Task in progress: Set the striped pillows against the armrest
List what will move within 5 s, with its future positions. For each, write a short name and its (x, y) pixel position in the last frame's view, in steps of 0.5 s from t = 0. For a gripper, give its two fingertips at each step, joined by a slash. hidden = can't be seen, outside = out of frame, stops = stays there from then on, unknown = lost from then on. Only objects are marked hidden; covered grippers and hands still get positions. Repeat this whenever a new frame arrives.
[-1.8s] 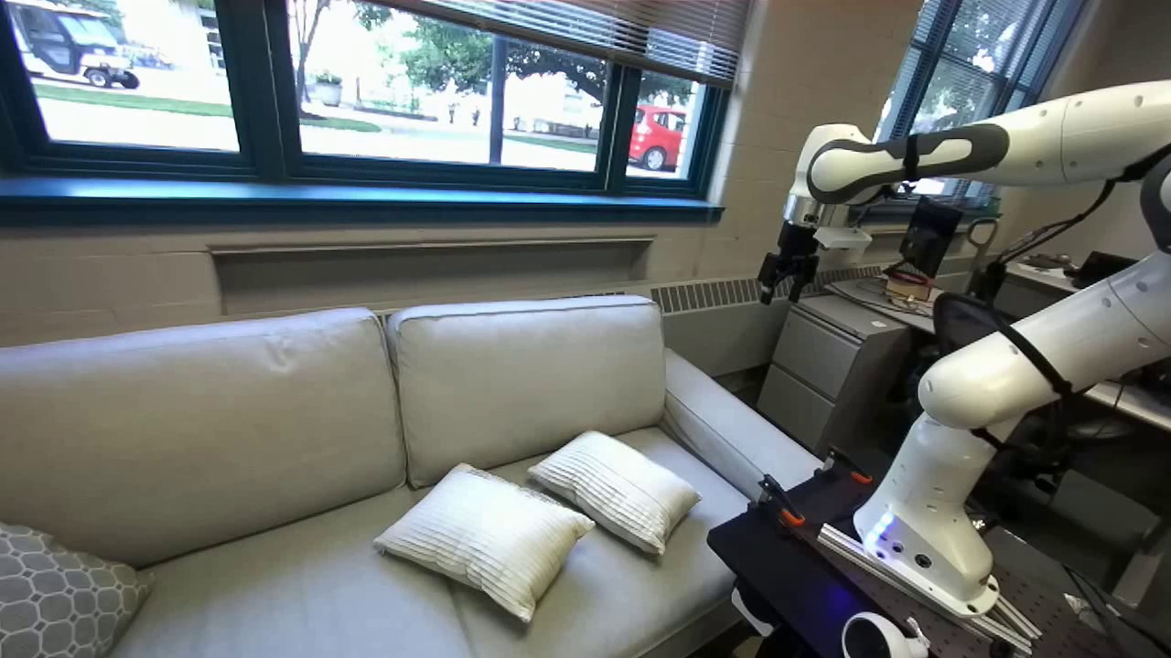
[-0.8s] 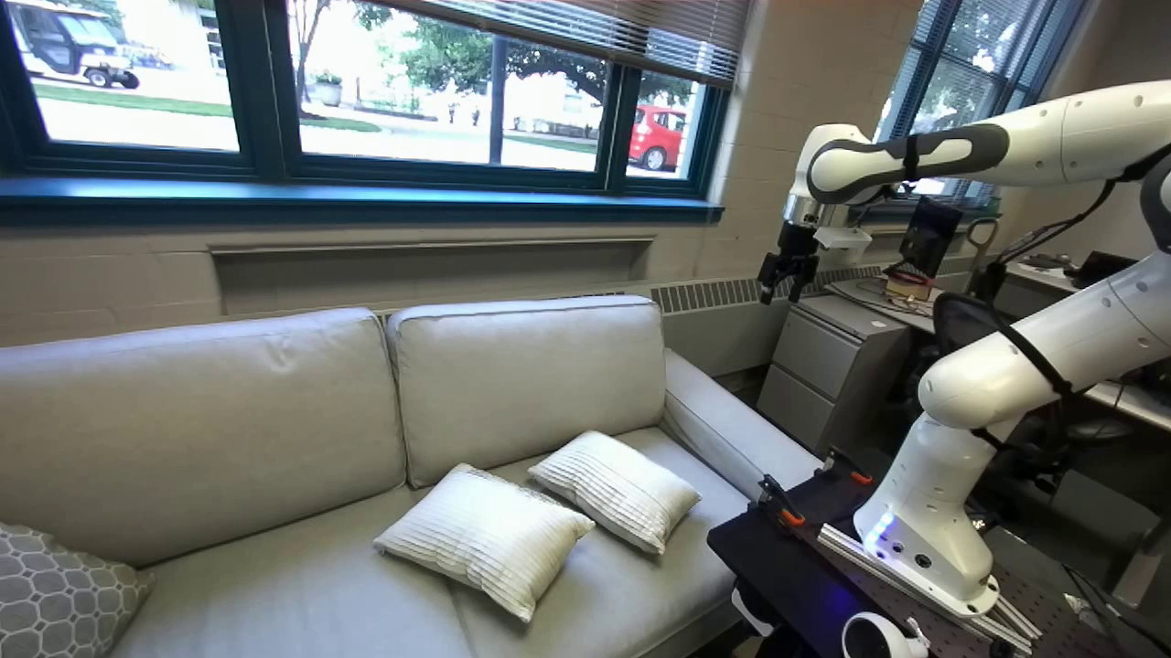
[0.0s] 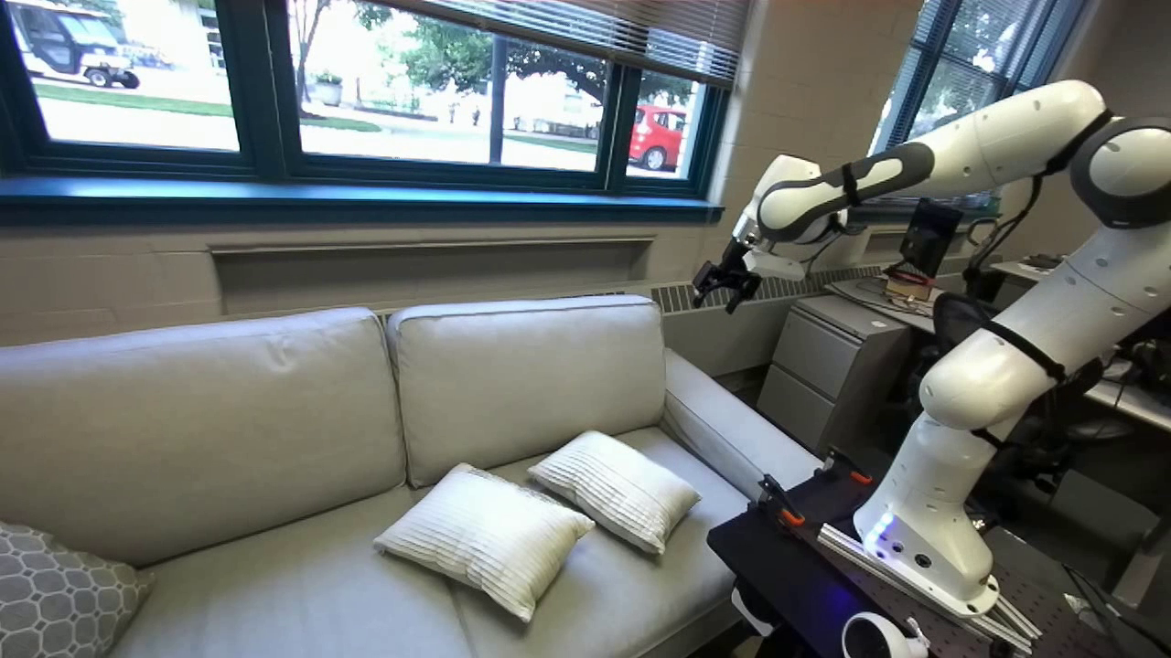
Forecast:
gripper: (726, 311)/(695, 306) (681, 343)/(651, 333) (661, 385)/(633, 376) (658, 395)/(630, 387) (646, 405)/(620, 399) (644, 437)/(621, 434) (642, 462)/(623, 458) (649, 472)/(630, 467) (645, 472)/(630, 470) (636, 468)/(633, 468) (631, 454)/(629, 454)

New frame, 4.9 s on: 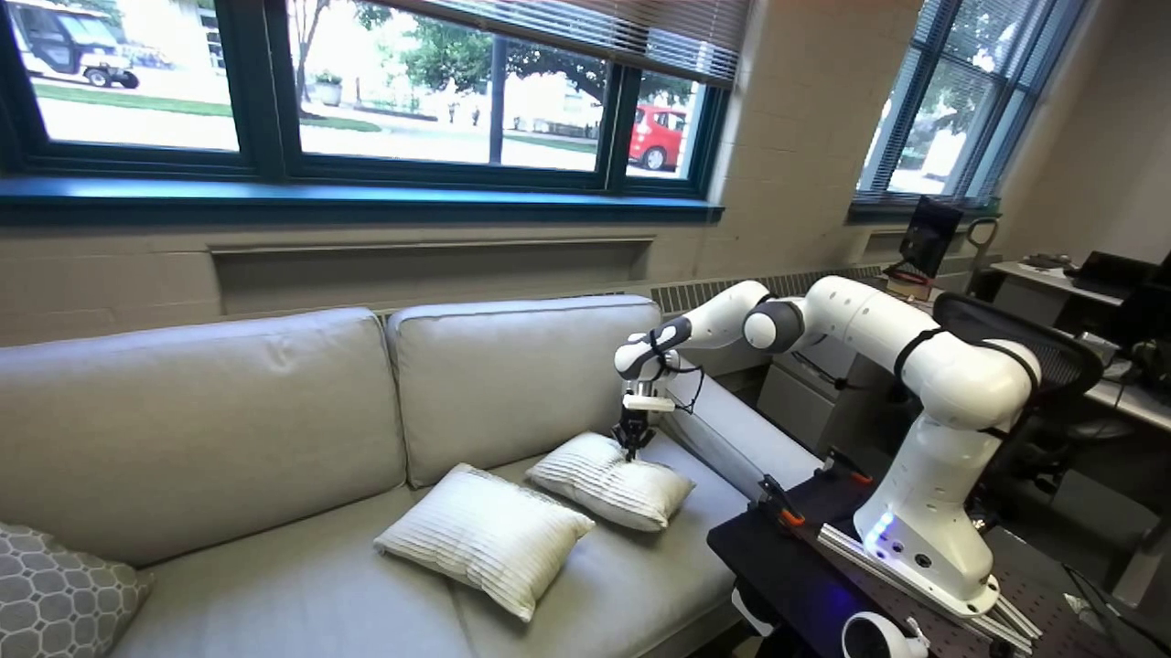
white striped pillow: (611, 481) (615, 458) (617, 454) (633, 463) (663, 475) stops
gripper: (632, 459)/(630, 459) (633, 431)/(631, 431) (632, 421)/(630, 421) (647, 423)/(645, 422) (698, 418)/(697, 417) (731, 399)/(728, 396) (679, 375)/(661, 359) (655, 371)/(630, 350) (649, 382)/(623, 362) (634, 412)/(603, 401) (643, 429)/(612, 424)

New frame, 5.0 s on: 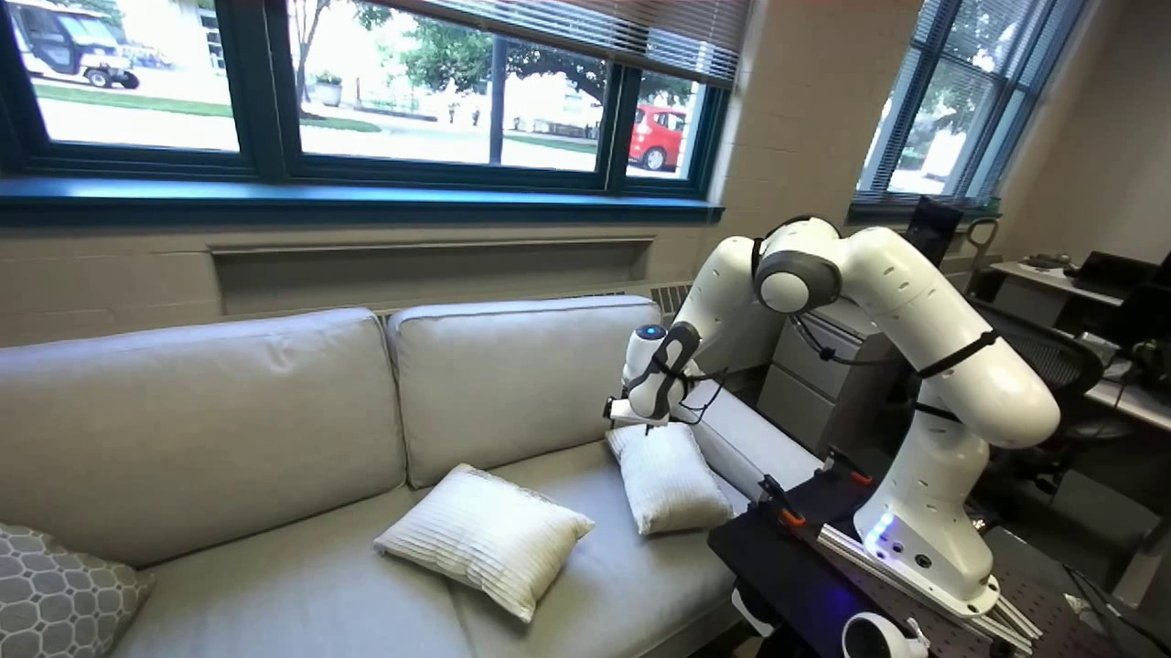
white striped pillow: (666, 475) (666, 475) (666, 475) (668, 474) (670, 474) (670, 464) (666, 435) (688, 435) (697, 418) (650, 389) (629, 382)
gripper: (643, 429)/(612, 424) (634, 463)/(602, 462) (651, 480)/(619, 485) (664, 479)/(634, 489) (666, 478)/(649, 484) (645, 457)/(641, 458) (652, 413)/(648, 412) (695, 415)/(692, 412) (720, 398)/(718, 394) (656, 358)/(655, 355) (638, 354)/(637, 350)

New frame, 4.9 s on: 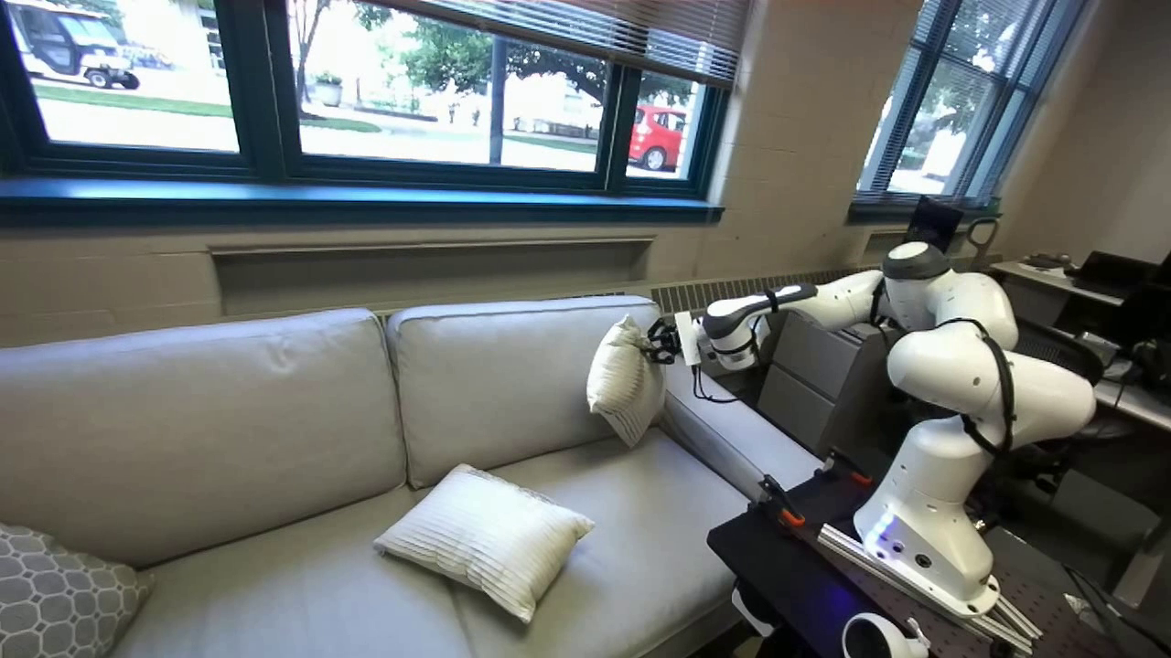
white striped pillow: (626, 380) (648, 396) (691, 408) (733, 412) (747, 404) (731, 390) (688, 366) (676, 328) (638, 351) (620, 361) (617, 360)
gripper: (636, 351)/(635, 347) (661, 372)/(660, 368) (724, 391)/(722, 388) (770, 388)/(768, 385) (785, 379)/(782, 377) (750, 352)/(748, 349) (702, 325)/(700, 322) (683, 295)/(682, 292) (645, 322)/(644, 318) (606, 323)/(604, 320) (601, 319)/(599, 316)

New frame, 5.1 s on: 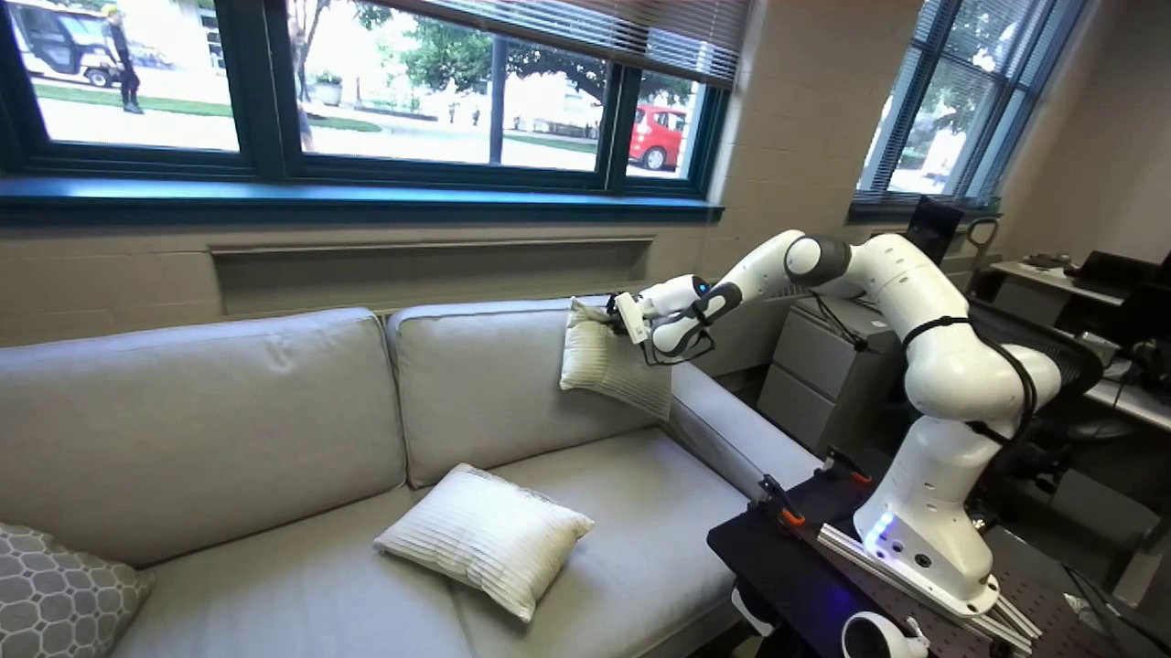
white striped pillow: (617, 360) (641, 381) (666, 402) (691, 422) (716, 442) stops
gripper: (601, 321)/(600, 318) (632, 339)/(631, 336) (682, 384)/(681, 381) (731, 426)/(730, 423) (771, 432)/(764, 422) (818, 403)/(802, 380) (805, 365)/(791, 341) (744, 343)/(737, 317) (691, 327)/(687, 301) (673, 329)/(668, 302) (675, 328)/(668, 301)

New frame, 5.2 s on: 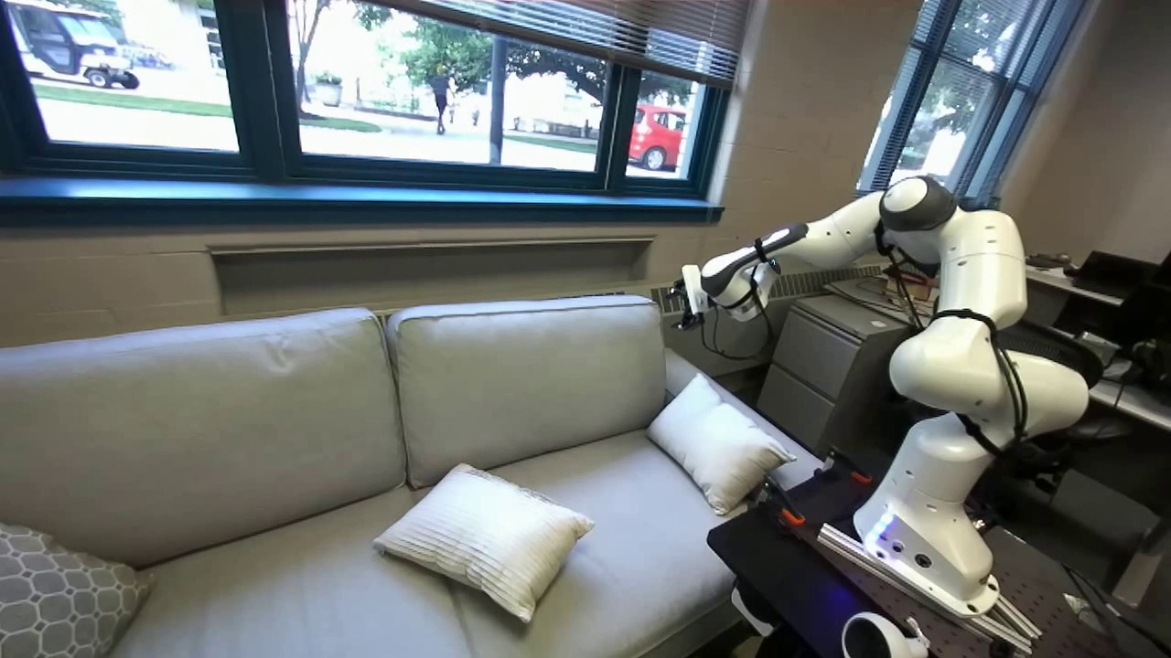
gripper: (672, 325)/(666, 299) (646, 322)/(644, 297) (588, 340)/(590, 317) (561, 366)/(567, 350) (554, 378)/(558, 365) (565, 377)/(566, 362) (547, 404)/(547, 392) (542, 432)/(546, 427) (542, 453)/(549, 454) (550, 483)/(563, 485) (561, 487)/(572, 488)

